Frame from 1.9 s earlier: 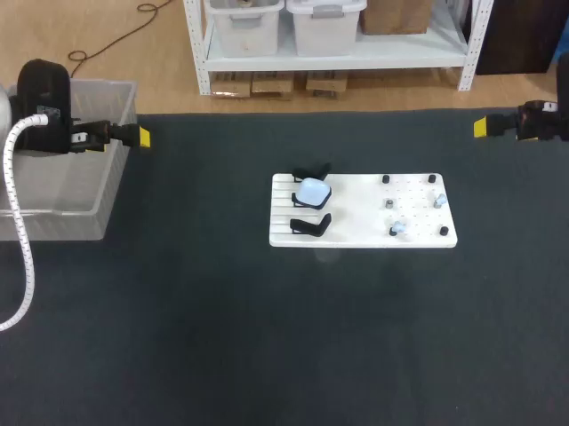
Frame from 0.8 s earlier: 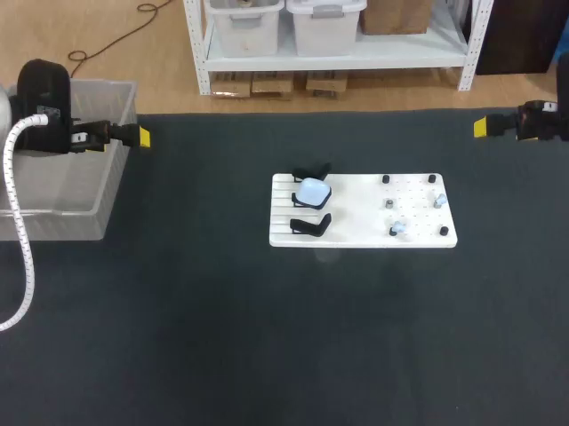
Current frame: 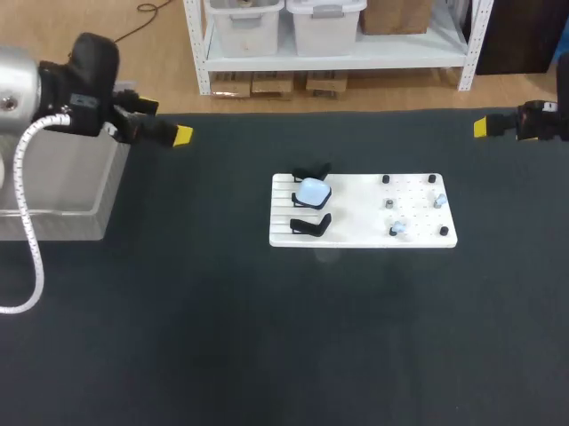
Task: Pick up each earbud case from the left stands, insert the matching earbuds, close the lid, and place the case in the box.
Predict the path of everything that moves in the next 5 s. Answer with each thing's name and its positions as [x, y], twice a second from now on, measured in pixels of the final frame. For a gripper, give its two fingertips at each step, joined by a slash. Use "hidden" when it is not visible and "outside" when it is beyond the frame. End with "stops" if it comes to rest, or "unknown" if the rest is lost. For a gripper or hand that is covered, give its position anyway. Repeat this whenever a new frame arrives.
robot's left gripper: [158, 109]/[187, 134] [206, 111]/[214, 151] [245, 132]/[242, 170] [267, 152]/[260, 188] [282, 166]/[278, 202] [293, 171]/[290, 201] [298, 175]/[294, 201] [303, 181]/[300, 205] [307, 183]/[304, 204] stops

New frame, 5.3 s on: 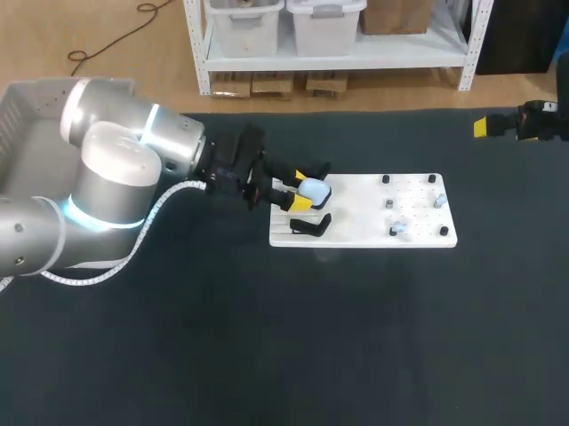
light blue earbud case: [314, 192] [313, 191] [310, 174] [303, 158] [300, 156] [302, 156] [309, 159] [311, 169] [312, 172] stops
robot's left gripper: [310, 188]/[310, 203] [312, 191]/[312, 200] [309, 173]/[308, 182] [305, 156]/[304, 166] [302, 155]/[302, 166] [302, 155]/[302, 166] [312, 157]/[311, 167] [315, 169]/[314, 179] [315, 174]/[315, 184] stops
robot's right gripper: [477, 132]/[517, 135] [477, 132]/[517, 135] [477, 132]/[517, 135] [477, 132]/[517, 135] [477, 132]/[517, 135] [477, 132]/[517, 135] [473, 138]/[512, 138] [433, 163]/[474, 155] [388, 179]/[432, 164] [344, 196]/[388, 174] [322, 191]/[365, 171]

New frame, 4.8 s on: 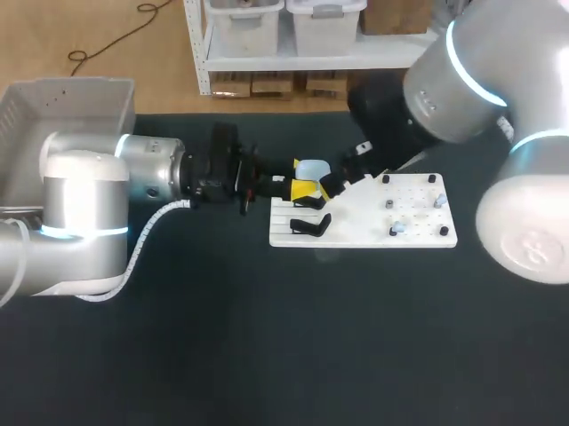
robot's right gripper: [327, 195]/[371, 174] [318, 186]/[361, 168] [318, 182]/[362, 165] [318, 179]/[362, 163] [323, 158]/[368, 142] [377, 161]/[422, 134] [424, 177]/[470, 152] [429, 197]/[474, 173] [437, 201]/[462, 189] [435, 202]/[458, 194] [434, 203]/[456, 196]

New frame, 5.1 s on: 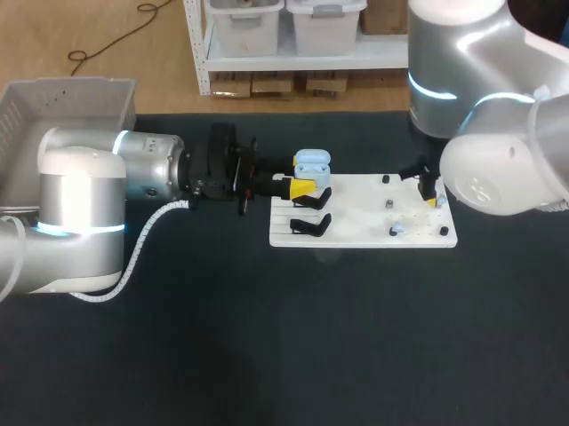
light blue earbud case: [312, 170] [312, 170] [312, 170] [312, 170] [312, 170] [312, 170] [313, 171] [317, 175] [320, 179] stops
light blue earbud: [440, 201] [440, 201] [440, 201] [440, 201] [408, 186] [376, 171] [354, 163] [347, 163] [340, 164] [337, 165] [335, 167]
robot's left gripper: [315, 171]/[314, 183] [315, 171]/[314, 183] [315, 171]/[314, 183] [315, 171]/[314, 183] [315, 171]/[314, 183] [315, 171]/[314, 183] [315, 171]/[314, 183] [315, 171]/[314, 183] [324, 183]/[323, 194] stops
robot's right gripper: [436, 203]/[454, 198] [436, 205]/[454, 199] [437, 206]/[450, 201] [439, 204]/[448, 201] [431, 184]/[442, 180] [384, 169]/[395, 166] [354, 168]/[365, 165] [338, 163]/[350, 161] [337, 167]/[349, 169] stops

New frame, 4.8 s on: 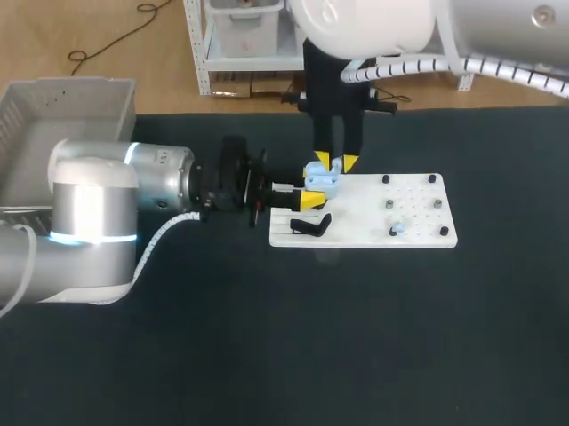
light blue earbud: [336, 166] [334, 168] [333, 171] [330, 174] [328, 176] [330, 176] [332, 177] [333, 179] stops
robot's right gripper: [335, 169]/[346, 171] [332, 173]/[343, 175] [334, 178]/[344, 180] [328, 178]/[338, 180] [327, 181]/[337, 183] [329, 181]/[339, 183] [332, 181]/[342, 183] [332, 182]/[342, 185] [320, 170]/[342, 175] [346, 176]/[378, 177] [382, 197]/[422, 201]

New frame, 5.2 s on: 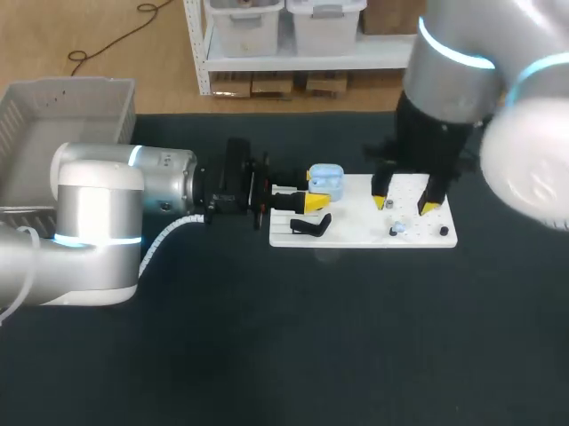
light blue earbud: [398, 227] [398, 227] [398, 227] [398, 227] [398, 227] [398, 227] [399, 228] [398, 225] [404, 209] [369, 180] [348, 163]
robot's right gripper: [384, 207]/[420, 212] [397, 224]/[424, 225] [395, 224]/[420, 227] [395, 224]/[416, 228] [393, 226]/[414, 231] [393, 227]/[409, 231] [395, 229]/[405, 232] [395, 227]/[404, 229] [399, 210]/[410, 212] [375, 176]/[386, 176] [328, 170]/[339, 169]

